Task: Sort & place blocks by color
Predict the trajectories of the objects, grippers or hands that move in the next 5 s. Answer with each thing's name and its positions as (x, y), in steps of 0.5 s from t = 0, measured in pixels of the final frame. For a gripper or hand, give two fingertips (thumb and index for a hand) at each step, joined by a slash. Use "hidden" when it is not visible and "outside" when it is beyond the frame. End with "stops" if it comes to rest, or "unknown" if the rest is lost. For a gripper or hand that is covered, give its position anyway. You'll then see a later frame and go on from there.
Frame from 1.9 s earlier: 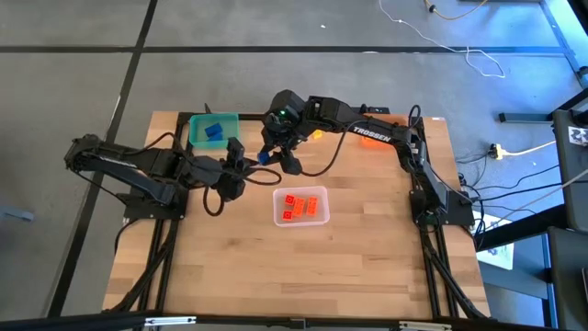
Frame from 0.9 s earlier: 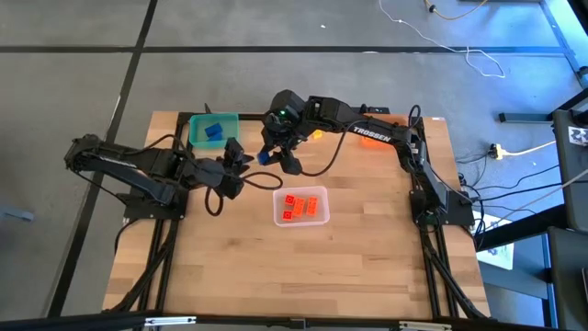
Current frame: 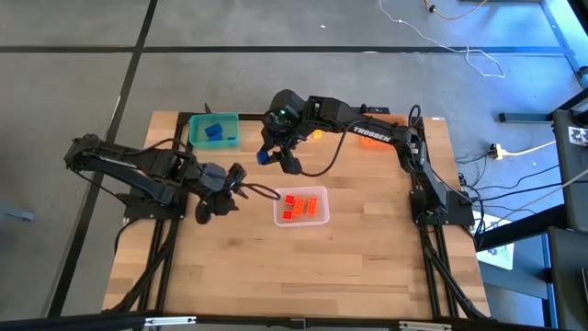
small blue block: (263, 157) (263, 157) (263, 157) (263, 157) (263, 157) (259, 154) (256, 150) (252, 145) hidden hidden hidden
robot's left gripper: (247, 198)/(239, 208) (253, 196)/(246, 207) (253, 165)/(249, 176) (258, 158)/(254, 167) (268, 156)/(264, 165) (269, 152)/(267, 156) (268, 152)/(267, 156) (256, 141)/(256, 146) (228, 120)/(231, 124) (220, 127)/(224, 130) (221, 132)/(226, 137)
robot's right gripper: (263, 163)/(260, 155) (263, 163)/(260, 155) (263, 163)/(260, 155) (263, 164)/(260, 156) (263, 165)/(260, 157) (262, 165)/(260, 157) (265, 166)/(261, 153) (293, 137)/(293, 123) (305, 125)/(307, 112) stops

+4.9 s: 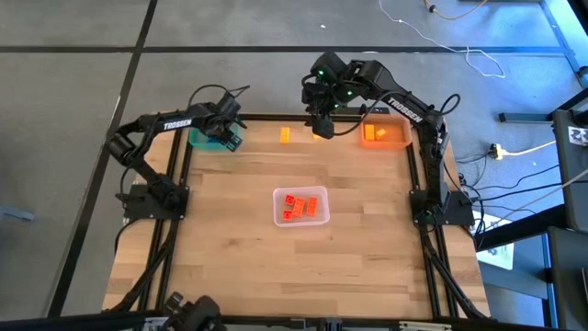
small yellow block: (317, 133) (317, 133) (317, 133) (317, 133) (317, 133) (317, 133) (318, 134) (319, 134) (331, 126) (348, 108) (366, 109)
hand on the right: outside outside outside outside outside (323, 324)/(334, 316) (325, 322)/(336, 314) (326, 320)/(337, 313) (342, 325)/(352, 319) (368, 321)/(379, 315) (390, 321)/(403, 316)
robot's left gripper: (222, 134)/(226, 137) (222, 127)/(229, 133) (229, 117)/(236, 123) (223, 110)/(230, 116) stops
robot's right gripper: (306, 125)/(306, 112) (306, 125)/(306, 112) (310, 114)/(318, 104) (311, 113)/(323, 108) (313, 132)/(323, 128) (311, 135)/(321, 131) (312, 136)/(320, 131) (315, 135)/(320, 131) (326, 130)/(331, 126) (342, 109)/(348, 105) (369, 109)/(376, 106)

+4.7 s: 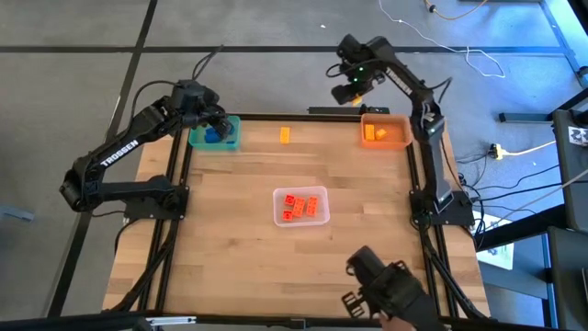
small yellow block: (356, 99) (373, 116) (381, 124) stops
hand on the right: (379, 316)/(392, 311) (397, 324)/(411, 320) (403, 325)/(419, 323) (402, 324)/(419, 323) outside outside outside outside outside outside outside
robot's left gripper: (221, 108)/(228, 114) (220, 107)/(227, 113) (220, 107)/(227, 113) (220, 107)/(227, 113) (220, 107)/(227, 113) (222, 108)/(230, 114) (259, 116)/(261, 125) (276, 126)/(277, 134) (279, 131)/(282, 139) (277, 129)/(280, 136) (284, 133)/(287, 140)
robot's right gripper: (349, 101)/(356, 98) (374, 116)/(381, 113) (376, 127)/(383, 125) (374, 127)/(384, 124) (353, 118)/(363, 115) (306, 108)/(314, 105) (306, 109)/(312, 106) (316, 102)/(321, 99) stops

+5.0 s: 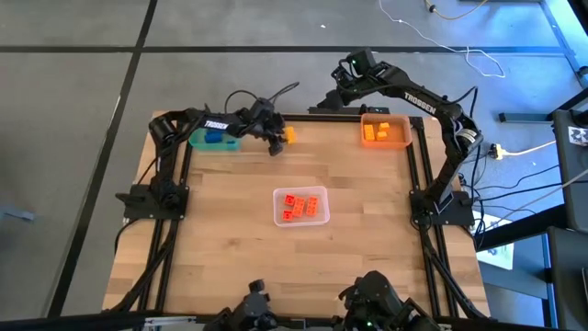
long yellow block: (289, 135) (302, 134) (302, 134) (302, 134) (302, 134) (307, 136) (313, 139) stops
hand on the right: outside outside outside outside (329, 298)/(321, 288) (334, 300)/(326, 290) (340, 302)/(331, 291) (345, 303)/(336, 293) (342, 301)/(332, 291) (340, 299)/(329, 289) (348, 302)/(339, 293)
robot's left gripper: (284, 133)/(287, 140) (292, 130)/(294, 137) (277, 115)/(278, 124) (265, 106)/(268, 115) stops
robot's right gripper: (317, 106)/(323, 103) (317, 106)/(323, 103) (318, 113)/(320, 102) (317, 126)/(313, 116) (308, 134)/(302, 125) (308, 137)/(301, 130) (312, 139)/(306, 131) (324, 145)/(318, 137) (322, 144)/(314, 137) stops

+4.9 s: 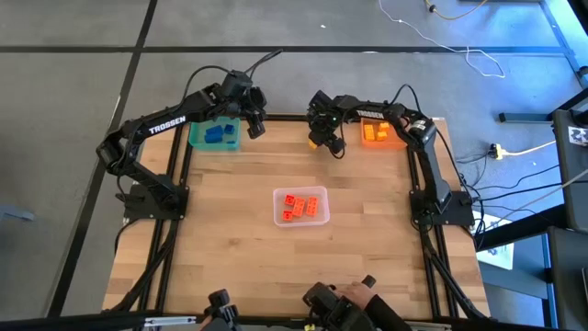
long yellow block: (315, 141) hidden hidden hidden (384, 133) (382, 135) (379, 138) stops
hand on the right: (343, 301)/(333, 291) (368, 308)/(366, 298) (394, 314)/(400, 305) (416, 319)/(426, 311) (426, 324)/(441, 312) (425, 326)/(441, 315) (423, 326)/(438, 317) outside outside outside outside
robot's left gripper: (264, 107)/(267, 116) (264, 107)/(267, 116) (264, 107)/(267, 116) (264, 107)/(266, 116) (262, 105)/(265, 114) (262, 105)/(265, 114) (257, 100)/(260, 108) (251, 104)/(252, 107) (231, 112)/(231, 112) (198, 125)/(198, 125) (184, 124)/(184, 124)
robot's right gripper: (319, 146)/(313, 140) (325, 144)/(322, 138) (339, 132)/(338, 126) (363, 114)/(365, 109) (377, 132)/(379, 127) (375, 136)/(377, 130) (368, 135)/(372, 126) (369, 111)/(370, 100) (372, 120)/(372, 110) (383, 128)/(383, 128) (391, 132)/(391, 132)

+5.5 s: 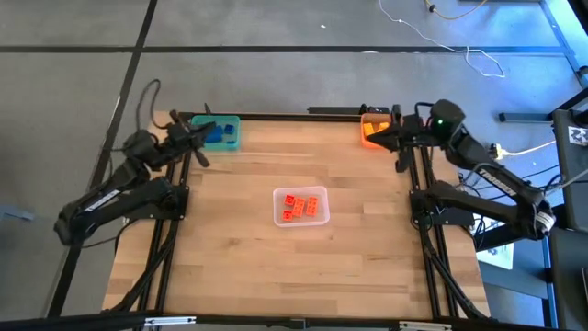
robot's left gripper: (215, 122)/(215, 122) (229, 132)/(229, 132) (229, 132)/(229, 132) (230, 134)/(230, 134) (232, 140)/(232, 140) (233, 147)/(233, 147) (232, 145)/(232, 145) (230, 144)/(230, 144) (223, 152)/(223, 152) stops
robot's right gripper: (366, 138)/(366, 138) (361, 147)/(361, 147) (373, 152)/(373, 152) (372, 148)/(372, 148) (372, 149)/(372, 149) (371, 150)/(371, 150) (371, 150)/(371, 150) (375, 157)/(375, 157) (377, 188)/(377, 188) (378, 193)/(378, 193) (378, 193)/(378, 193)

